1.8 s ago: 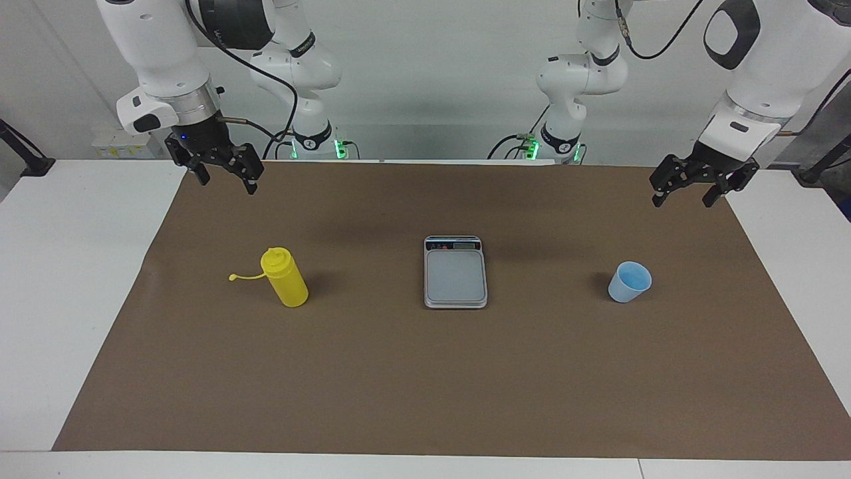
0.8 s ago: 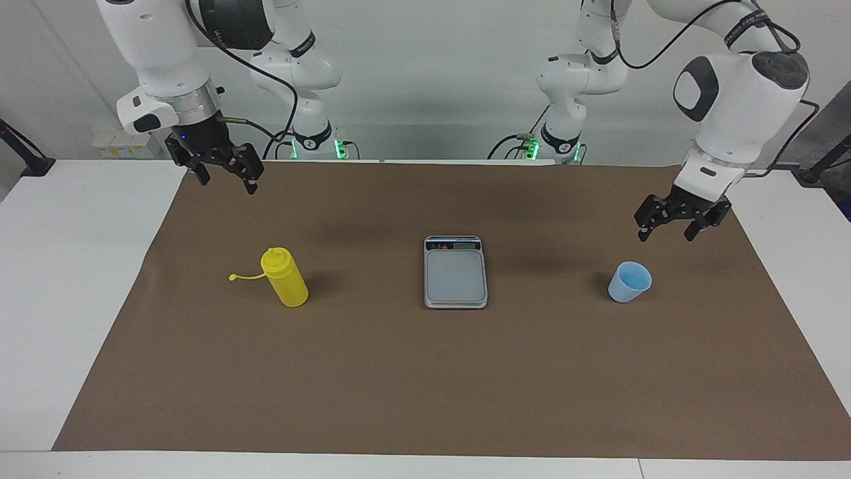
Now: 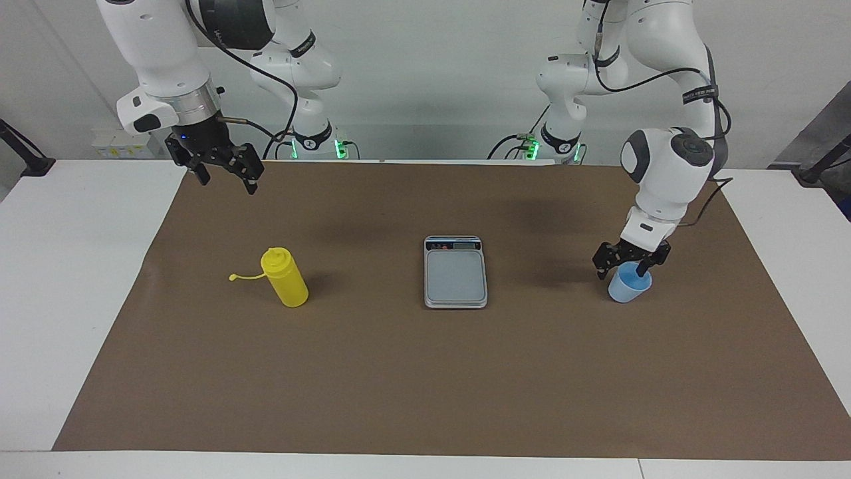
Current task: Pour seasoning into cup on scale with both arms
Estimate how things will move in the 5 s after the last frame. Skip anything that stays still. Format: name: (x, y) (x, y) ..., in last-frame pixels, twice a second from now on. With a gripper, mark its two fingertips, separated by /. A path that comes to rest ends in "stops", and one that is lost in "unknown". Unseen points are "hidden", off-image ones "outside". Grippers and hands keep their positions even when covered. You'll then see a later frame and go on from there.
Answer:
blue plastic cup: (629, 282) (629, 282) (629, 282) (629, 282) (627, 280) (585, 272) (525, 256) (487, 244) (469, 253) (464, 263) (464, 267)
robot's left gripper: (604, 278)/(640, 275) (590, 284)/(625, 280) (592, 287)/(620, 284) (608, 287)/(613, 287) (612, 284)/(614, 284) (568, 281)/(570, 280) (509, 263)/(510, 262) (476, 251)/(477, 250) (455, 266)/(456, 265) (453, 275)/(454, 274) (455, 279)/(456, 277)

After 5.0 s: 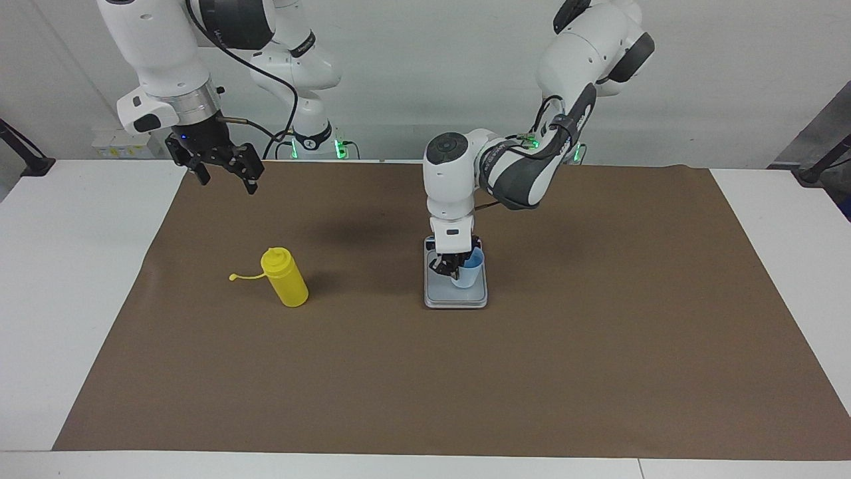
robot's left gripper: (455, 279)/(457, 277) (454, 283)/(469, 268) (474, 259)/(492, 241) (566, 231)/(592, 217) (663, 202)/(694, 197) (660, 214)/(692, 212) (641, 212)/(680, 211) (645, 222)/(690, 221) stops
robot's right gripper: (207, 181)/(251, 190) (207, 181)/(251, 190) (207, 181)/(251, 190) (207, 181)/(251, 190) (201, 205)/(248, 203) (200, 230)/(244, 214) (215, 253)/(252, 228) (230, 280)/(261, 251) (255, 292)/(282, 262) (275, 300)/(300, 270) (286, 302)/(310, 271)

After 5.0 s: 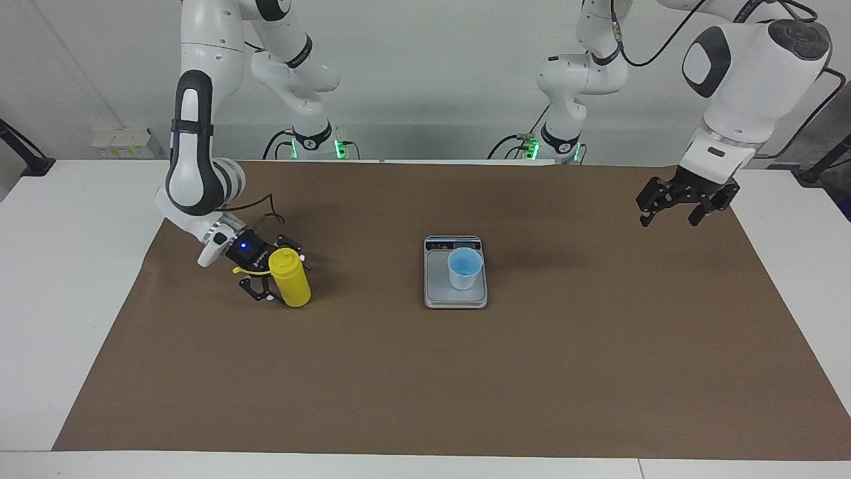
yellow squeeze bottle: (290, 277) (286, 282) (296, 282) (325, 279) (356, 278) (374, 275) (386, 273) (396, 269) (405, 269) (411, 271) (413, 271)
robot's left gripper: (647, 223)/(692, 222) (647, 223)/(692, 222) (651, 218)/(697, 217) (657, 192)/(705, 192) stops
robot's right gripper: (286, 302)/(310, 271) (288, 302)/(306, 280) (300, 303)/(313, 287) (328, 300)/(342, 284) (352, 299)/(365, 284) (371, 295)/(381, 282) (382, 291)/(386, 281) (392, 287)/(391, 279) (403, 285)/(398, 279) (412, 288)/(404, 284) (414, 287)/(405, 283)

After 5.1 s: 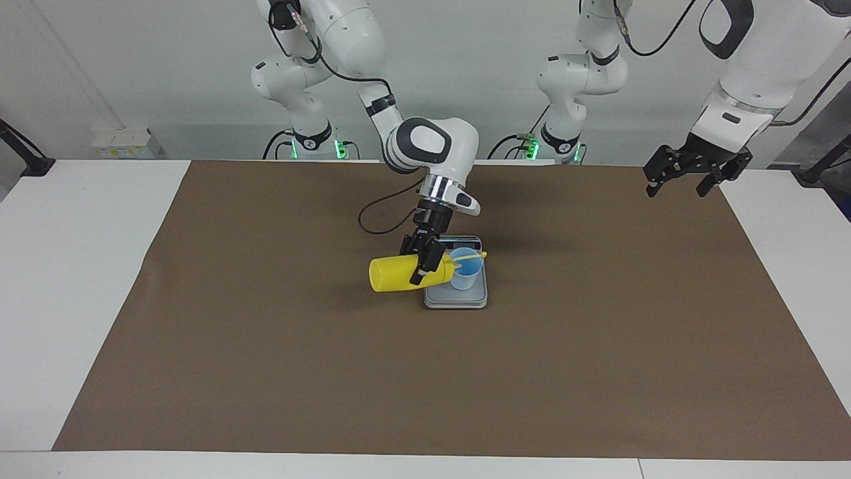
yellow squeeze bottle: (414, 271) (414, 271) (410, 267) (389, 263) (360, 263) (314, 267) (284, 272) (288, 278) (295, 277) stops
robot's right gripper: (414, 287)/(405, 283) (414, 287)/(405, 283) (409, 283)/(404, 279) (384, 279)/(389, 272) (354, 282)/(367, 273) (303, 286)/(320, 274) (278, 294)/(295, 280) (292, 298)/(307, 285) (300, 294)/(315, 282) (289, 293)/(320, 270) (286, 292)/(319, 269)

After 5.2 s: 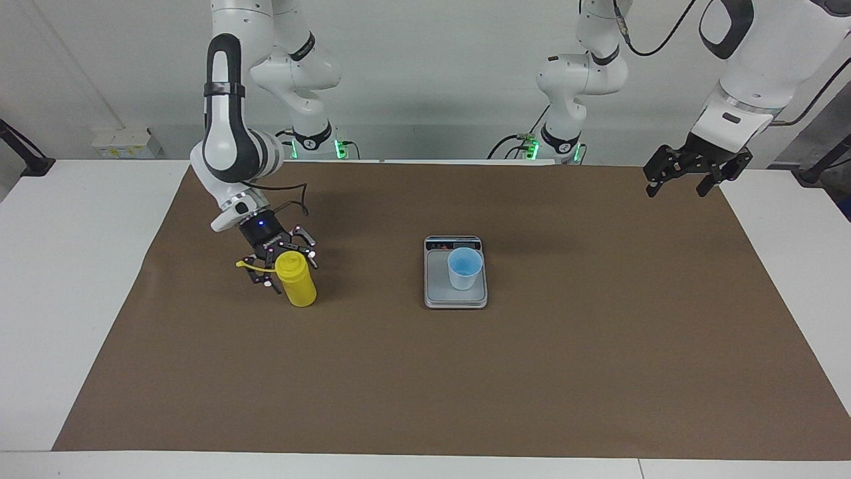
robot's right gripper: (282, 293)/(316, 270) (274, 293)/(308, 272) (277, 288)/(310, 268) (261, 282)/(295, 267) (240, 276)/(276, 265) (199, 278)/(238, 269) (153, 290)/(193, 276) (132, 296)/(173, 275) (144, 275)/(192, 256) (197, 233)/(246, 230) (210, 197)/(255, 202)

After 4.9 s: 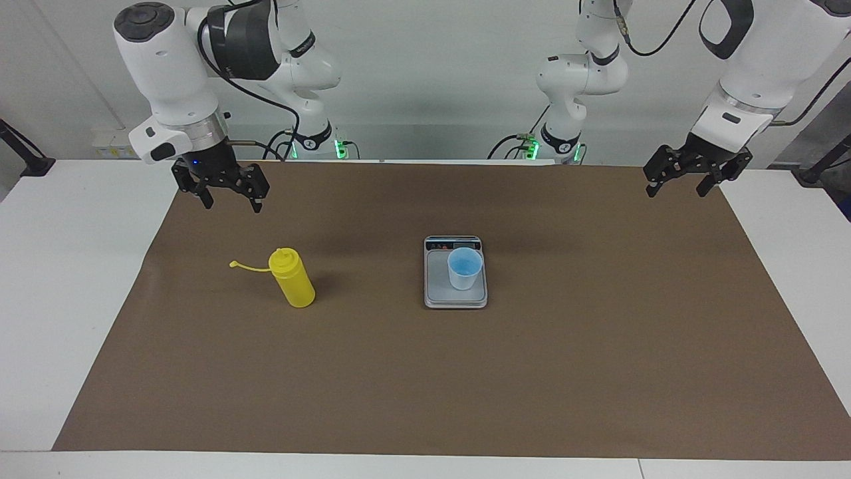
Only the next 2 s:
robot's right gripper: (211, 204)/(256, 208) (199, 190)/(242, 200) (202, 188)/(245, 199) (206, 188)/(248, 198) (210, 192)/(254, 200)

